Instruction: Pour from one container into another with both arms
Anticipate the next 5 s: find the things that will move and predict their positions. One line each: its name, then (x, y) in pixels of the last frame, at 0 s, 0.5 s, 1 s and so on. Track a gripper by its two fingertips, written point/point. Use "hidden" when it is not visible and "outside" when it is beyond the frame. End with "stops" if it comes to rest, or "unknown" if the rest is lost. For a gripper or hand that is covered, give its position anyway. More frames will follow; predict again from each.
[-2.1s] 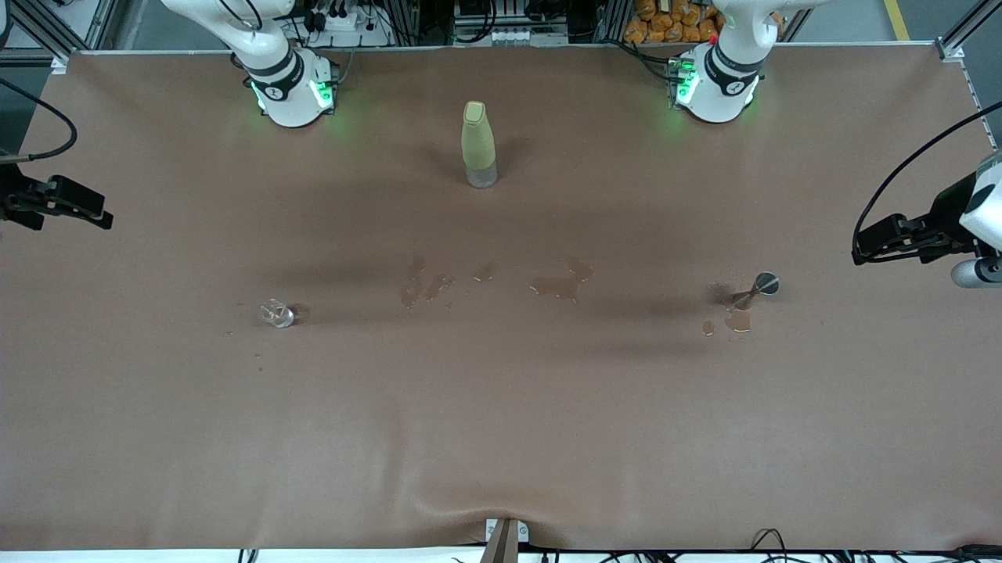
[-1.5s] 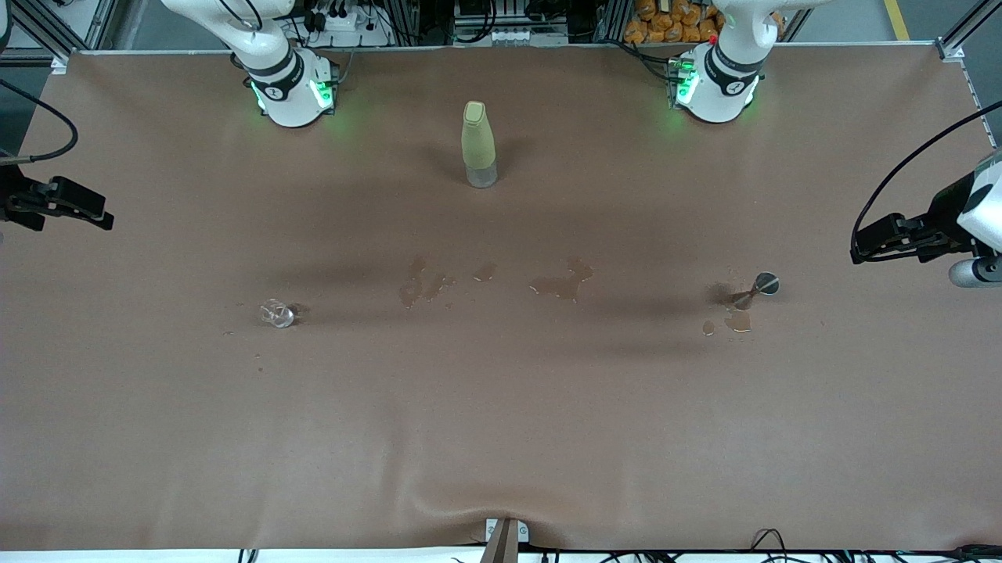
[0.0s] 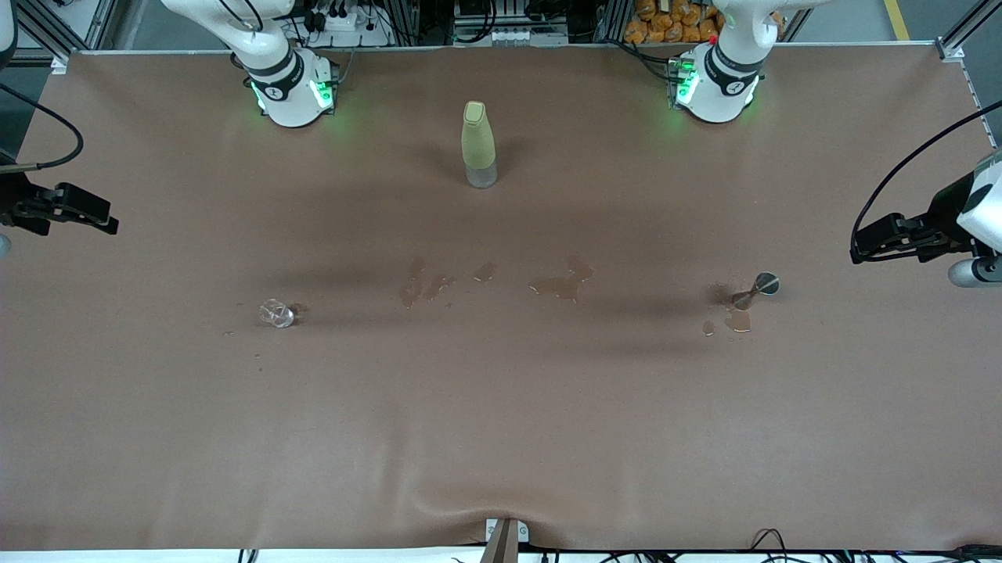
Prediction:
robot's left gripper: (855, 259)/(916, 257) (855, 259)/(916, 257) (855, 259)/(916, 257) (855, 259)/(916, 257) (852, 258)/(913, 257) (820, 264)/(872, 285) (831, 271)/(859, 315) (822, 268)/(829, 318) (809, 260)/(807, 306) (793, 263)/(789, 304) (778, 264)/(774, 305)
robot's right gripper: (51, 229)/(115, 227) (56, 229)/(120, 227) (55, 227)/(120, 225) (40, 230)/(102, 201) (27, 221)/(67, 170) (38, 227)/(55, 174) (89, 256)/(102, 208) (153, 278)/(162, 236) (209, 298)/(217, 261) (243, 305)/(255, 269) (258, 312)/(273, 276)

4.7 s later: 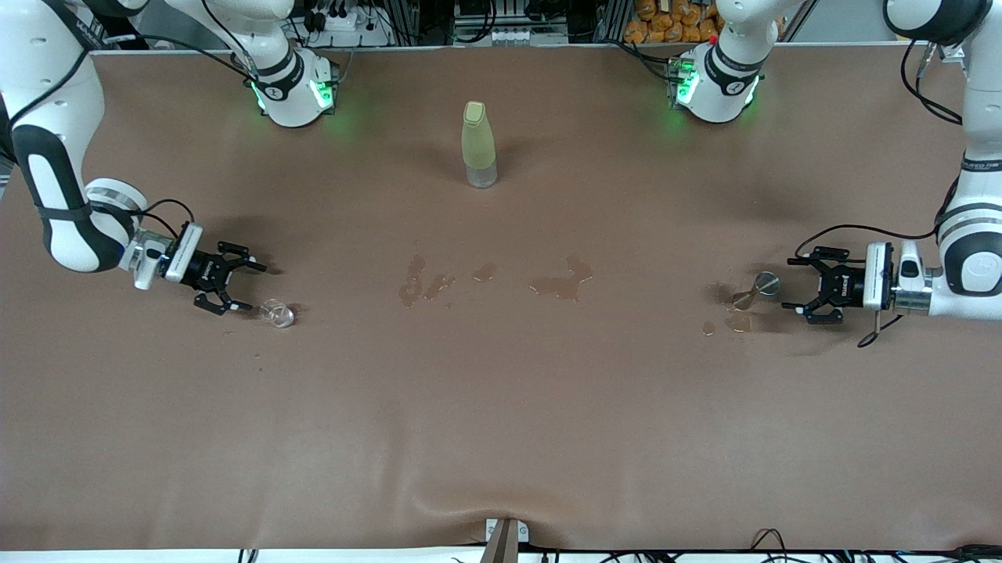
small clear glass cup: (279, 313) (279, 313) (279, 313) (279, 313) (279, 313) (279, 313) (279, 311) (280, 309) (278, 304) (271, 292) (257, 265)
metal jigger: (755, 291) (755, 291) (755, 291) (755, 291) (755, 291) (754, 291) (750, 296) (746, 300) (735, 306) (707, 313) (648, 317)
robot's left gripper: (787, 264)/(783, 304) (772, 266)/(769, 306) (755, 274)/(754, 312) (749, 279)/(748, 309) (746, 282)/(745, 312) (748, 287)/(747, 311) (747, 290)/(747, 307) (744, 295)/(744, 304) (733, 305)/(733, 315) (703, 312)/(703, 322) (644, 318)/(644, 328)
robot's right gripper: (252, 308)/(265, 271) (261, 315)/(278, 279) (259, 323)/(278, 288) (269, 328)/(288, 293) (286, 333)/(305, 297) (288, 334)/(307, 299) (298, 327)/(307, 310) (300, 326)/(303, 320) (307, 323)/(309, 317) (304, 311)/(307, 304) (299, 280)/(301, 273)

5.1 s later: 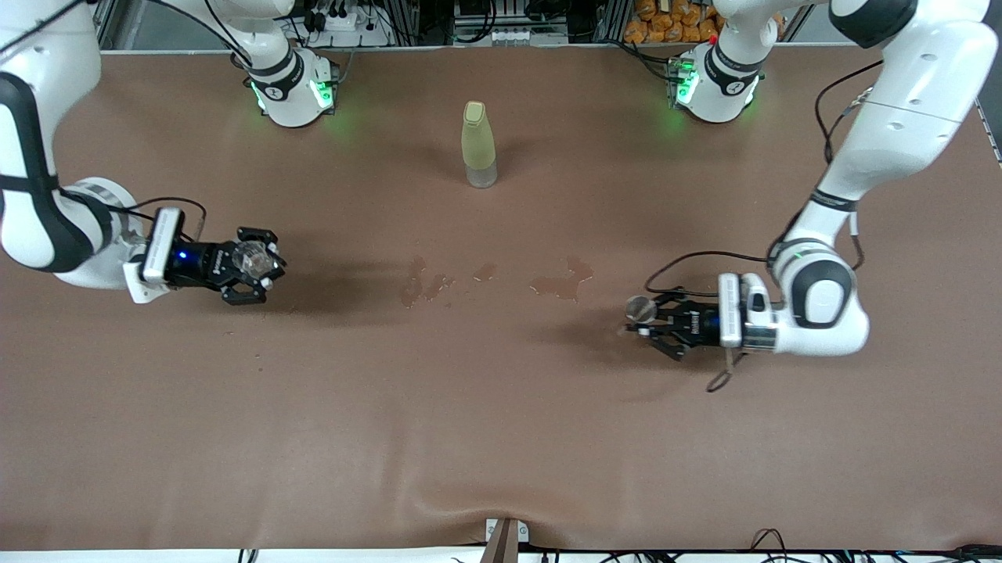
small clear glass cup: (254, 258) (247, 233) (290, 229) (333, 225) (370, 221) (409, 214) (418, 213) stops
metal jigger: (634, 317) (543, 308) (484, 287) (426, 266) (424, 271) stops
robot's left gripper: (626, 316)/(626, 327) (535, 308)/(535, 318) (463, 274)/(463, 283) (421, 264)/(421, 273) (416, 270)/(416, 279) (418, 272)/(418, 282) stops
robot's right gripper: (295, 270)/(296, 263) (292, 240)/(293, 232) (329, 229)/(329, 221) (375, 228)/(375, 220) (411, 225)/(410, 217) (449, 220)/(449, 212) (458, 218)/(459, 210) stops

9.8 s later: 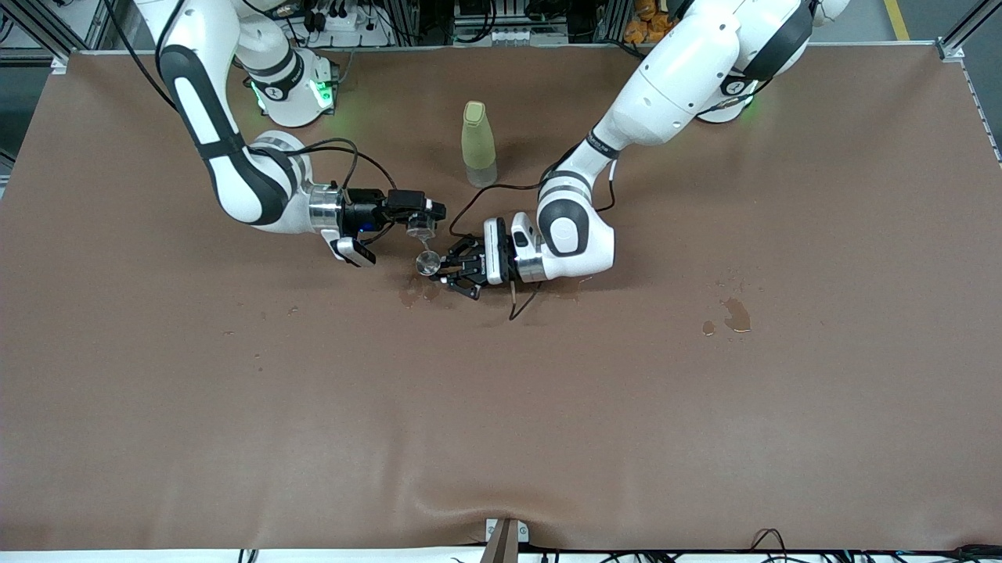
small clear glass cup: (421, 225) (418, 225) (415, 225) (387, 231) (319, 241) (232, 245) (216, 259) (239, 271) (257, 279) (270, 287) (272, 293)
metal jigger: (431, 272) (431, 273) (432, 273) (452, 279) (517, 285) (627, 283) (731, 276) (749, 279) (747, 281) stops
robot's left gripper: (428, 269)/(429, 278) (429, 269)/(429, 278) (429, 268)/(429, 278) (442, 280)/(443, 289) (511, 283)/(512, 292) (621, 283)/(622, 293) (729, 277)/(732, 287) (743, 280)/(745, 289) (738, 283)/(741, 292) stops
robot's right gripper: (459, 211)/(457, 208) (458, 212)/(457, 210) (458, 213)/(456, 209) (441, 226)/(440, 219) (365, 244)/(365, 235) (274, 255)/(275, 247) (255, 269)/(257, 262) (276, 280)/(277, 273) (289, 286)/(290, 279) (301, 292)/(302, 286) (304, 301)/(304, 294)

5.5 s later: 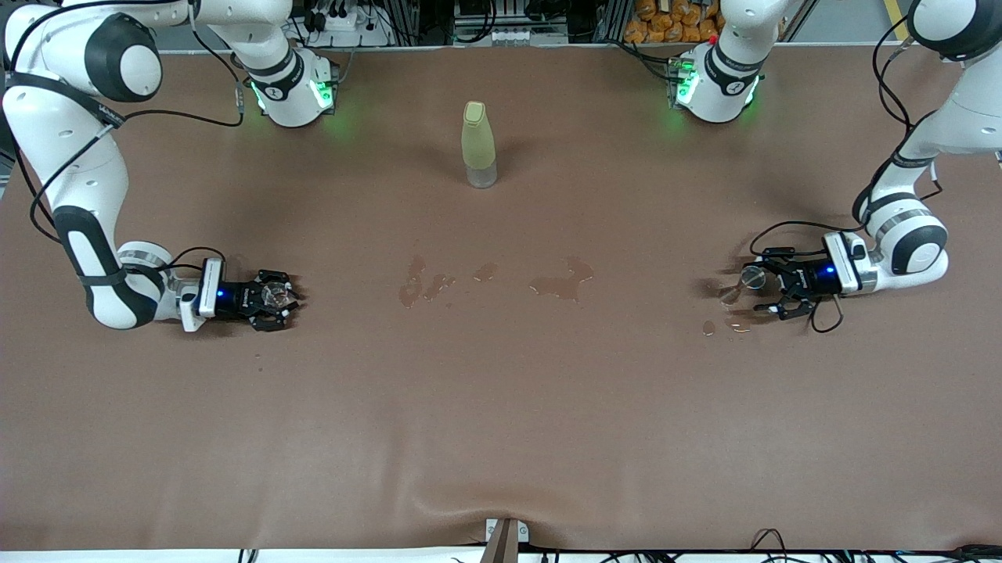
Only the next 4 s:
robot's left gripper: (746, 269)/(756, 307) (806, 262)/(813, 303) (881, 262)/(896, 308) (894, 271)/(925, 314) (861, 279)/(912, 305) (855, 277)/(918, 293) (881, 273)/(947, 271) (897, 273)/(959, 267) (872, 277)/(932, 266)
robot's right gripper: (304, 305)/(305, 297) (281, 326)/(286, 291) (236, 329)/(241, 290) (179, 319)/(186, 273) (136, 288)/(158, 248) (108, 252)/(151, 226) (95, 222)/(150, 210) (61, 214)/(122, 204) (60, 214)/(121, 206)

